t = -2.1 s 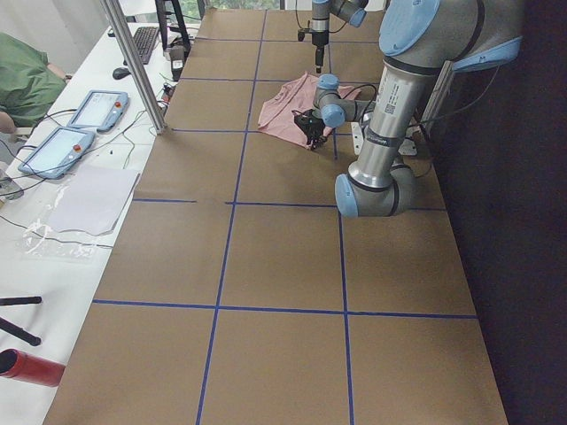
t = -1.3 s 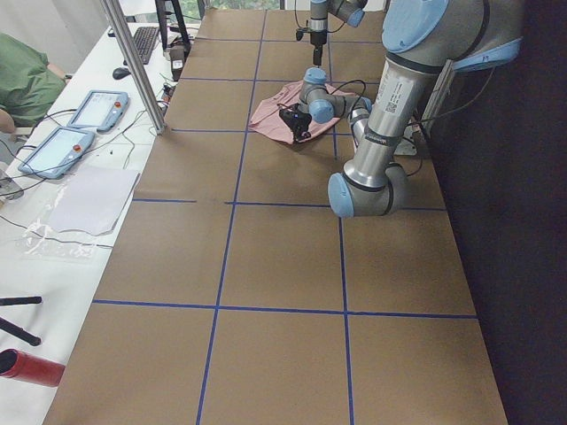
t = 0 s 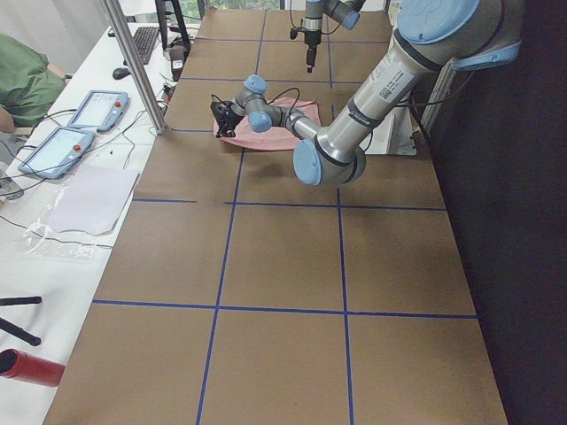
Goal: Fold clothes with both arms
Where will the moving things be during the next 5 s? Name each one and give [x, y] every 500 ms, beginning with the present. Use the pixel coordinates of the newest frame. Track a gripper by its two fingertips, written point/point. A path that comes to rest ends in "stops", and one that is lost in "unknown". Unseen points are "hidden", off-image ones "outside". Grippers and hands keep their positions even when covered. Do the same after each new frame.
robot's left gripper: [218, 137]/[218, 137] [208, 141]/[208, 140] [209, 142]/[206, 130] [225, 145]/[220, 128] [265, 150]/[257, 133] [311, 153]/[299, 140] [320, 157]/[308, 144] [320, 155]/[310, 145] [316, 150]/[315, 149] [313, 146]/[312, 146] [310, 145]/[310, 145]
robot's right gripper: [310, 74]/[312, 68] [309, 75]/[311, 69] [304, 77]/[307, 71] [298, 76]/[301, 71] [296, 76]/[299, 70] [295, 76]/[299, 71] [295, 76]/[299, 71] [295, 76]/[298, 70] [294, 76]/[298, 70] [292, 83]/[297, 76] [297, 97]/[304, 90]

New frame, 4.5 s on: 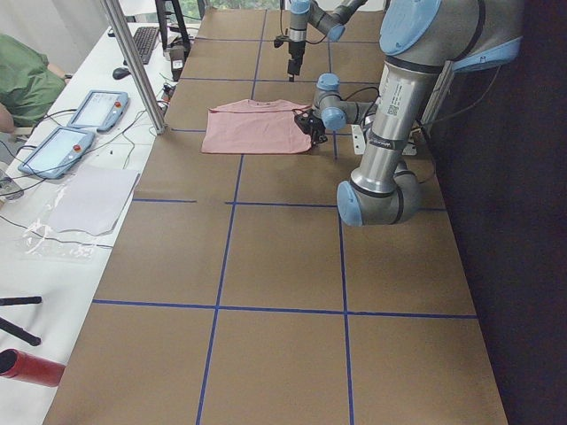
pink shirt: [259, 128] [258, 128] [258, 128] [258, 128] [258, 128] [258, 128] [258, 128] [260, 127] [266, 127] [271, 127] [274, 127]
robot's left gripper: [313, 146]/[312, 146] [310, 145]/[310, 145] [310, 145]/[310, 144] [310, 144]/[310, 144] [310, 143]/[310, 143] [310, 143]/[310, 143] [310, 143]/[310, 143] [310, 142]/[310, 142] [311, 140]/[311, 139] [322, 134]/[322, 134] [334, 129]/[334, 128]
robot's right gripper: [292, 83]/[297, 76] [297, 97]/[304, 90] [300, 108]/[308, 99] [301, 112]/[309, 102] [302, 113]/[309, 104] [303, 113]/[308, 106] [303, 113]/[307, 107] [304, 111]/[305, 110] [305, 110]/[305, 110] [314, 107]/[315, 106] [323, 104]/[323, 103]

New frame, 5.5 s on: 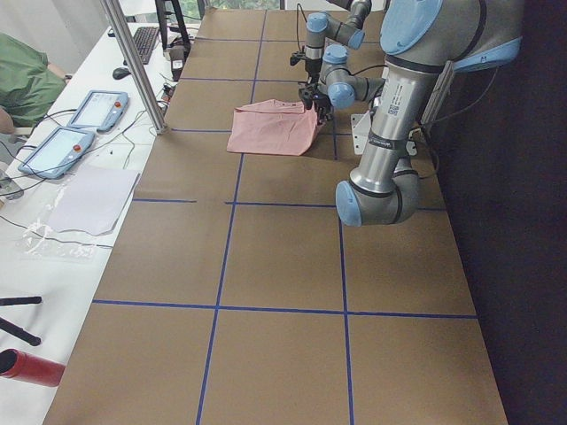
pink shirt: [275, 128] [269, 129] [264, 130] [258, 130] [253, 131] stops
robot's left gripper: [318, 124]/[318, 124] [290, 127]/[290, 127] [267, 125]/[266, 125] [228, 137]/[228, 137] [220, 146]/[215, 133] [212, 149]/[207, 130] [196, 169]/[200, 149] [190, 225]/[203, 203] [213, 279]/[230, 253] [223, 310]/[237, 282] [231, 316]/[244, 287]
robot's right gripper: [311, 100]/[311, 99] [291, 101]/[292, 100] [273, 103]/[273, 103] [241, 108]/[246, 105] [223, 98]/[234, 91] [215, 74]/[224, 67] [230, 34]/[234, 24] [264, 8]/[263, 1] [278, 2]/outside stops

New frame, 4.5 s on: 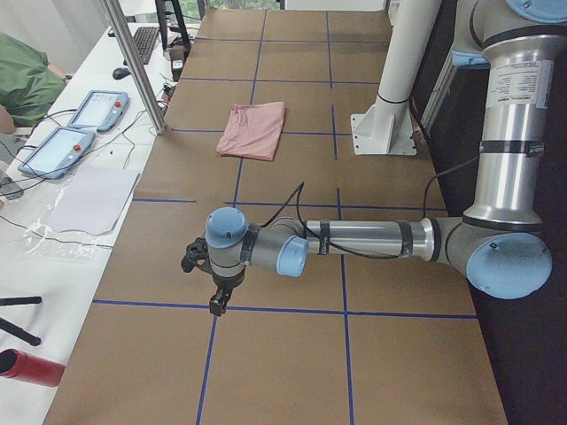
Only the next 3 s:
robot's left gripper: [222, 310]/[237, 282] [231, 316]/[244, 287] [232, 315]/[244, 285] stops
robot's right gripper: [278, 3]/outside [278, 6]/outside [277, 13]/[277, 5] stops

